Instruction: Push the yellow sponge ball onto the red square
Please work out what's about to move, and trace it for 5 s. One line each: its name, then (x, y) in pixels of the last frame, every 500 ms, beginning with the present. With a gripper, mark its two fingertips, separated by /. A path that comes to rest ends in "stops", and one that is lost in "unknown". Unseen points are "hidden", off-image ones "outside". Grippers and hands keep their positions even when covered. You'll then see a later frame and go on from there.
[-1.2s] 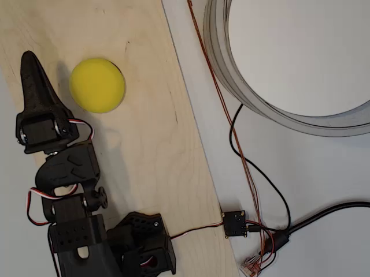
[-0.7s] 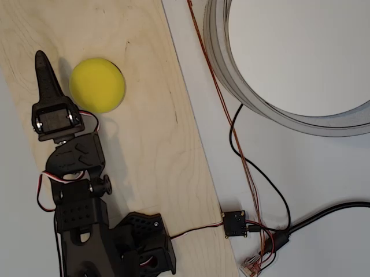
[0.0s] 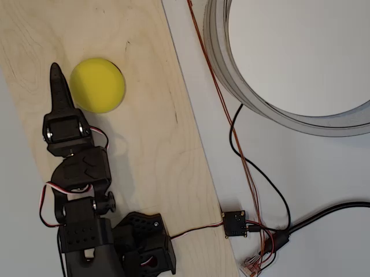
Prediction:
gripper: (59, 69)/(56, 64) (78, 82)/(79, 74) (106, 104)/(111, 94) (107, 96)/(113, 85) (103, 86)/(110, 74) (100, 80)/(107, 68) (99, 75)/(105, 64) (95, 71)/(99, 60) (73, 49)/(70, 37) (41, 32)/(26, 22) (23, 38)/(7, 34)

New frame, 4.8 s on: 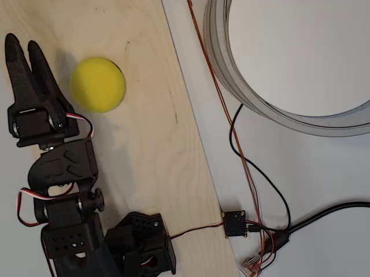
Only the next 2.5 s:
gripper: (28, 37)/(12, 32) (25, 38)/(18, 36) (31, 37)/(12, 31) (41, 33)/(41, 33) (26, 41)/(6, 40) (22, 43)/(13, 43)

